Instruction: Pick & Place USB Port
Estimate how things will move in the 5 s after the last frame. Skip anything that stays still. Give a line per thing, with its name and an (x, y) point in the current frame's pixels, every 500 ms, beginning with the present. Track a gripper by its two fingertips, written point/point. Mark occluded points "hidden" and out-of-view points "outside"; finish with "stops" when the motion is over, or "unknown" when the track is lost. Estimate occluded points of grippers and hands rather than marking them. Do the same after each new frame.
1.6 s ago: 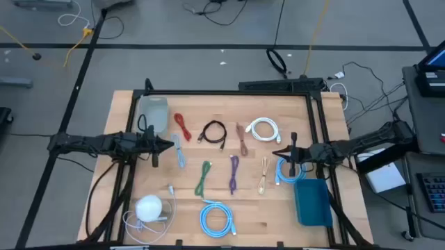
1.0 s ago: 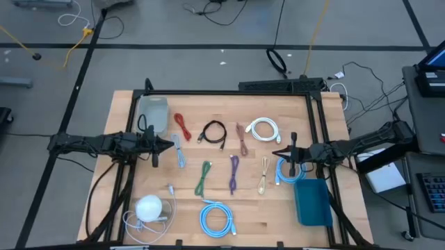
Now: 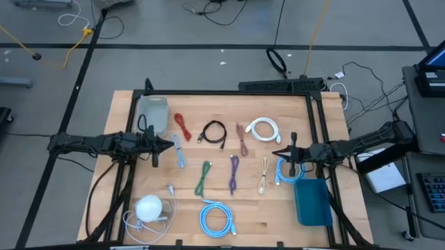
robot's left gripper: (174, 144)/(174, 144) (174, 144)/(174, 144) (174, 144)/(174, 144) (172, 136)/(173, 137) (162, 125)/(162, 126) (163, 115)/(164, 116) (164, 112)/(165, 113) (172, 125)/(172, 126) (179, 131)/(180, 132) (191, 122)/(196, 131) (198, 115)/(204, 121)
robot's right gripper: (273, 154)/(273, 154) (273, 154)/(273, 154) (273, 154)/(273, 154) (273, 153)/(273, 153) (273, 153)/(273, 153) (298, 138)/(298, 138) (317, 110)/(317, 110) (273, 92)/(277, 89) (251, 116)/(258, 109) (254, 122)/(260, 115) (254, 120)/(261, 114)

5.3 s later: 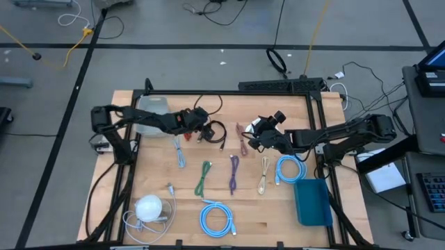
black coiled cable: (213, 133) (213, 133) (202, 126) (176, 119) (155, 115) (152, 116) (153, 118) stops
robot's left gripper: (204, 120)/(211, 126) (207, 120)/(213, 127) (200, 121)/(200, 121) (152, 106)/(152, 106) (132, 105)/(132, 105) (125, 110)/(125, 110) (134, 108)/(134, 108) (135, 110)/(139, 111) (130, 110)/(140, 112) (139, 111)/(150, 113) (203, 143)/(204, 149)
robot's right gripper: (251, 123)/(257, 117) (249, 126)/(256, 120) (249, 127)/(255, 121) (249, 128)/(255, 121) (246, 130)/(252, 123) (243, 133)/(248, 126) (243, 133)/(248, 126) (243, 135)/(248, 127) (243, 135)/(248, 127) (243, 134)/(248, 127) (247, 138)/(252, 130)

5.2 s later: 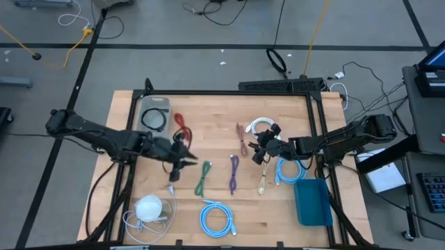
white coiled cable: (264, 129) (264, 129) (264, 129) (263, 130) (265, 131) (269, 131) (234, 144) (223, 153) (219, 154) (219, 154) (219, 150)
robot's left gripper: (197, 160)/(197, 164) (184, 159)/(185, 161) (184, 151)/(185, 152) (179, 129)/(182, 135) (178, 127)/(183, 137) (178, 121)/(182, 125) (191, 122)/(191, 128) (201, 139)/(200, 143) (211, 141)/(209, 146) (210, 146)/(209, 152) (209, 146)/(208, 151)
robot's right gripper: (248, 142)/(253, 134) (261, 138)/(266, 131) (264, 137)/(268, 130) (261, 146)/(264, 139) (262, 146)/(263, 144) (263, 135)/(263, 135) (232, 153)/(232, 153) (222, 161)/(222, 161) stops

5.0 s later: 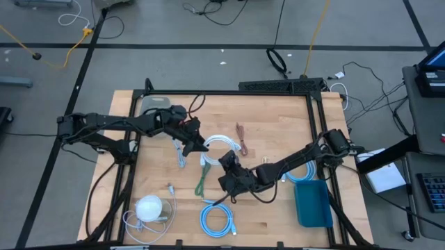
white coiled cable: (219, 150) (220, 147) (178, 115) (156, 112) (156, 114) (156, 116) stops
robot's left gripper: (209, 146)/(208, 151) (212, 140)/(212, 142) (176, 115)/(178, 116) (149, 118)/(152, 118) (149, 123)/(152, 123) (145, 120)/(155, 120) (157, 109)/(167, 112) (170, 118)/(177, 124) (170, 118)/(177, 124) (170, 119)/(177, 126) (170, 121)/(177, 128)
robot's right gripper: (219, 161)/(219, 161) (215, 162)/(215, 160) (218, 164)/(219, 159) (220, 167)/(221, 161) (220, 165)/(221, 160) (220, 164)/(221, 158) (227, 148)/(231, 143) (254, 132)/(258, 129) (248, 139)/(253, 135) (238, 137)/(244, 134) (238, 141)/(241, 138)

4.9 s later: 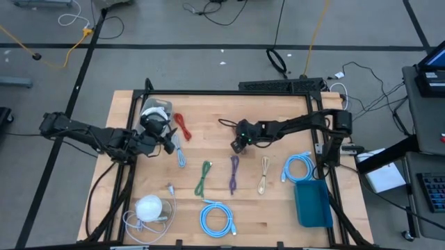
dusty pink bundled cable: (242, 140) (250, 138) hidden hidden hidden hidden (315, 203) stops
robot's right gripper: (236, 142)/(241, 138) (249, 139)/(249, 138) (297, 173)/(297, 173) (308, 197)/(308, 197) (315, 199)/(316, 199) (320, 198)/(324, 198) (294, 177)/(300, 176) (268, 169)/(274, 166) (265, 176)/(270, 174) (260, 176)/(265, 174) (261, 177)/(262, 176)

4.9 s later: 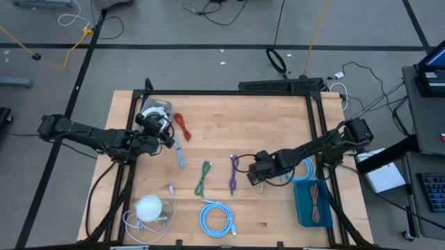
cream bundled cable: (263, 176) hidden hidden hidden hidden (312, 204) stops
blue coiled cable: (299, 168) (299, 168) (299, 168) (299, 168) (299, 168) (299, 168) (299, 168) (299, 168) (295, 167) (269, 153) (252, 144)
robot's left gripper: (165, 115)/(173, 121) (165, 115)/(173, 121) (165, 116)/(173, 122) (166, 116)/(174, 122) (166, 116)/(174, 122) (168, 117)/(176, 123) (203, 135)/(206, 143) (204, 137)/(206, 146) (202, 135)/(205, 144) (202, 135)/(205, 144) (199, 130)/(203, 139)
robot's right gripper: (260, 177)/(263, 176) (265, 176)/(265, 176) (294, 190)/(294, 190) (318, 197)/(318, 197) (315, 201)/(316, 201) (308, 190)/(314, 189) (294, 160)/(299, 158) (296, 169)/(297, 169) (290, 167)/(290, 167) (259, 146)/(259, 146) (243, 138)/(243, 138)

